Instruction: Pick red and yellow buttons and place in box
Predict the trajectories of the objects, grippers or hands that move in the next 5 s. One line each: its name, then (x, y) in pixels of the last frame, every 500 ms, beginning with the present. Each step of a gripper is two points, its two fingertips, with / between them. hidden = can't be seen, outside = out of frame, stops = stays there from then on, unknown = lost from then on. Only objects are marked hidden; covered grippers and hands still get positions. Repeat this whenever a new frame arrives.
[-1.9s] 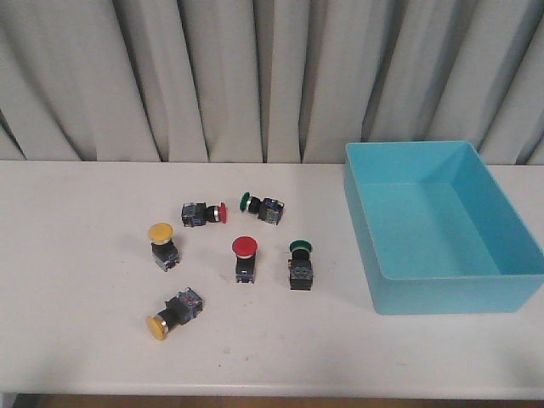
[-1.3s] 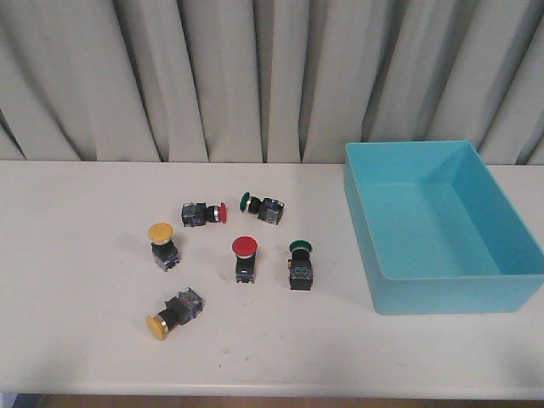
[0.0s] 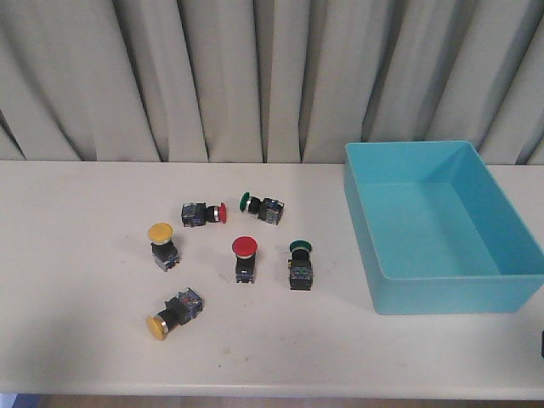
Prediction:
red push button: (245, 258) (245, 258) (245, 258) (245, 258) (245, 258) (245, 258) (246, 259) (243, 238) (194, 213) (178, 265) (227, 277)
left gripper: outside outside (91, 279)/(39, 248) (169, 279)/(160, 255) (220, 279)/(233, 260) (234, 282)/(240, 261) (238, 283)/(247, 265) (245, 256)/(251, 244) (201, 227)/(209, 216) (195, 280)/(194, 261) (245, 296)/(241, 259)
right gripper: outside outside (531, 311)/(542, 280) (532, 311)/(542, 280) (533, 311)/(542, 280) (533, 311)/(542, 280) (533, 311)/(542, 280) (530, 312)/(542, 281) (497, 323)/(542, 286) (432, 355)/(477, 315) (356, 330)/(379, 270)

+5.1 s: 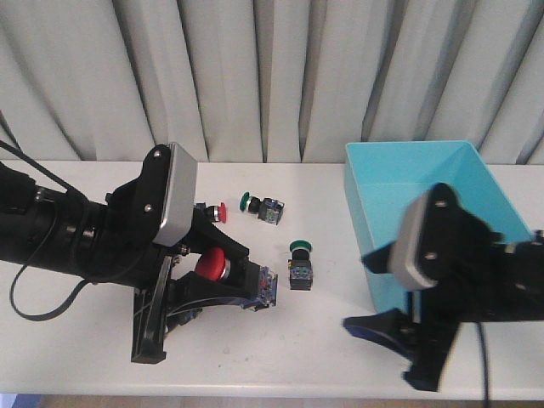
red push button: (237, 277) (237, 278) (237, 278) (237, 279) (244, 274) (279, 249) (441, 180) (450, 225) (444, 248) stops
left gripper: (256, 297)/(251, 256) (256, 297)/(251, 256) (256, 298)/(251, 256) (257, 298)/(252, 256) (252, 299)/(247, 250) (228, 298)/(221, 224) (219, 285)/(208, 220) (218, 283)/(207, 219) (218, 283)/(207, 219) (218, 282)/(207, 219) (212, 281)/(202, 221)
right gripper: (343, 323)/(361, 260) (309, 319)/(326, 260) (275, 316)/(290, 260) (241, 312)/(255, 259) (248, 307)/(259, 259) (286, 279)/(279, 242) (430, 209)/(433, 187) (444, 247)/(423, 222) (443, 254)/(419, 228) (445, 226)/(426, 199) (448, 212)/(433, 185)

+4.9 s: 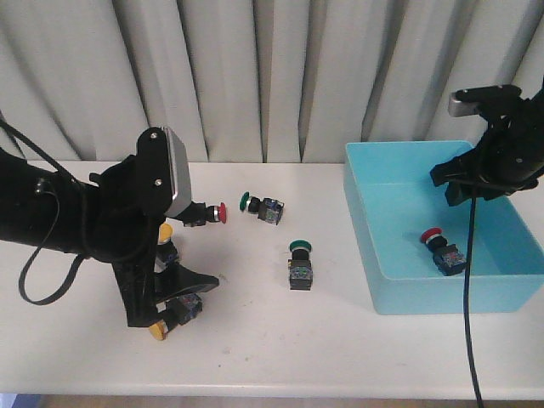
yellow push button: (164, 247) (164, 247) (164, 247) (164, 247) (164, 247) (164, 247) (169, 232) (176, 208) (148, 226) (201, 242) (264, 270)
left gripper: (218, 281)/(207, 218) (178, 278)/(175, 232) (139, 274)/(145, 246) (162, 251)/(175, 236) (167, 253)/(186, 241) (166, 261)/(187, 252) (174, 247)/(193, 239) (187, 224)/(201, 213) (161, 254)/(169, 233) (226, 264)/(216, 232) (293, 297)/(289, 255)
right gripper: (448, 202)/(432, 176) (446, 262)/(437, 232) (445, 321)/(442, 287) (444, 320)/(442, 287) (444, 320)/(442, 286) (444, 320)/(442, 286) (444, 320)/(442, 286) (444, 320)/(442, 286) (444, 320)/(442, 287) (438, 321)/(436, 287) (393, 315)/(413, 273)

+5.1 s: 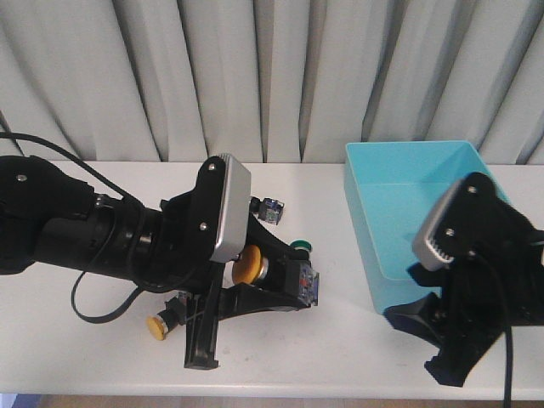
yellow push button: (277, 275) (280, 275) (282, 271) (283, 272) (283, 273) (321, 256) (418, 212) (435, 210) (404, 234) (394, 249) (393, 252)
left gripper: (307, 303)/(303, 259) (311, 303)/(307, 258) (315, 298)/(310, 254) (312, 306)/(307, 247) (309, 313)/(305, 239) (282, 292)/(269, 217) (257, 271)/(236, 202) (252, 268)/(229, 201) (252, 268)/(229, 201) (243, 267)/(217, 204) (141, 260)/(112, 238)
right gripper: (384, 314)/(408, 270) (324, 326)/(329, 261) (292, 323)/(301, 254) (295, 319)/(303, 258) (297, 314)/(305, 261) (336, 293)/(335, 247) (418, 249)/(408, 220) (428, 240)/(415, 216) (401, 259)/(387, 231) (403, 247)/(390, 218) (449, 224)/(437, 196)

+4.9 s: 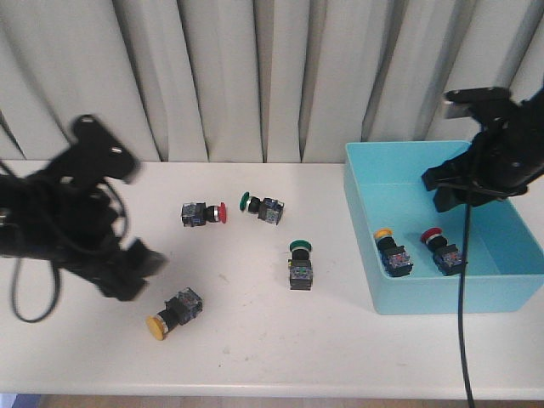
left gripper: (165, 261)/(133, 234) (42, 258)/(21, 255) (31, 275)/(13, 276) (21, 296)/(12, 259) (18, 302)/(0, 265) (5, 326)/(0, 289) outside outside outside outside outside
right gripper: (438, 209)/(423, 178) (497, 288)/(493, 271) outside outside outside outside outside outside outside outside outside

